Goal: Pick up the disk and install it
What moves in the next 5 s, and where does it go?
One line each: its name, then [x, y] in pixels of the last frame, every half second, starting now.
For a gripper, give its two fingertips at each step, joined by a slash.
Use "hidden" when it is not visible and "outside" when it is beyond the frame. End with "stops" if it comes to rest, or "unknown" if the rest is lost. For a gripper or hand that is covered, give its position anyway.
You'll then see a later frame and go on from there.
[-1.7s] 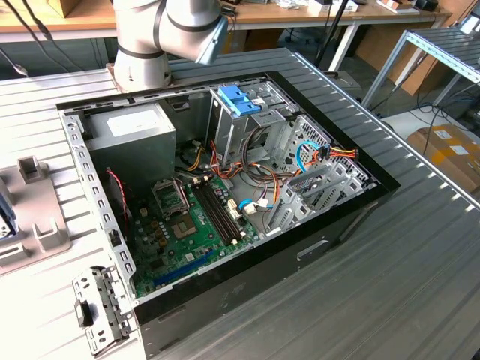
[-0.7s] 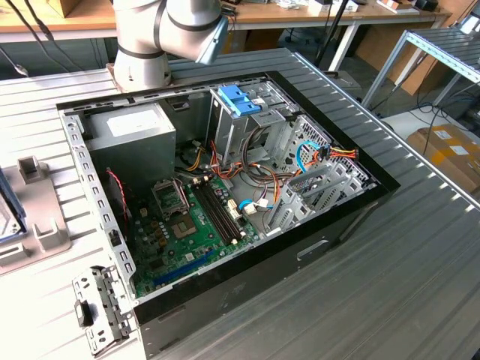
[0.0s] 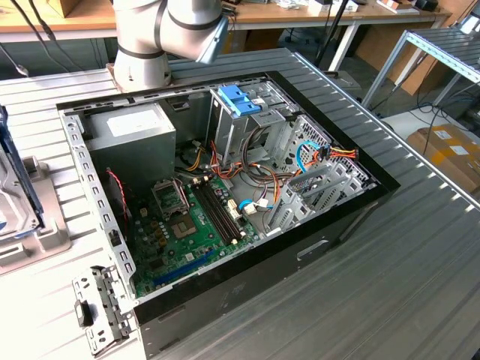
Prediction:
hard disk in blue caddy: [0, 181] [0, 178] [1, 176] [3, 174] [6, 173] [8, 171] [11, 169] [22, 167] [32, 165] [42, 164] [51, 161]
gripper: outside outside outside outside outside outside outside outside/[0, 178] [8, 149]/[16, 174] [20, 146]/[28, 171] [32, 143]/[40, 168]

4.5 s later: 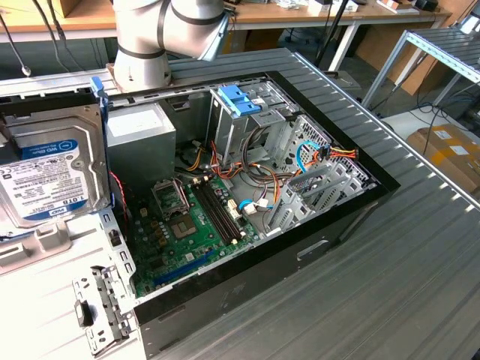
hard disk in blue caddy: [42, 164] [51, 161] [60, 159] [69, 158] [76, 156] [83, 155] [90, 153] [98, 152] [106, 150] [114, 149] [122, 147]
gripper: [20, 146]/[28, 171] [32, 143]/[40, 168] [41, 141]/[50, 165] [55, 138]/[64, 161] [64, 136]/[73, 159] [73, 134]/[83, 157] [81, 133]/[90, 155] [88, 131]/[98, 153] [95, 130]/[105, 151] [105, 127]/[116, 148] [112, 126]/[123, 146]

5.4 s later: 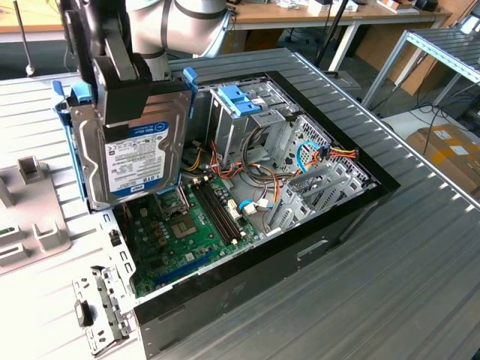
hard disk in blue caddy: [129, 146] [137, 145] [145, 143] [154, 141] [161, 140] [167, 138] [175, 137] [181, 135] [187, 134] [192, 133] [196, 132]
gripper: [120, 124]/[131, 144] [128, 122]/[139, 142] [134, 121]/[145, 141] [142, 119]/[154, 139] [151, 117]/[163, 136] [158, 116]/[169, 135] [166, 114]/[177, 133] [171, 113]/[183, 131] [177, 112]/[189, 130] [182, 111]/[194, 129] [187, 110]/[199, 128]

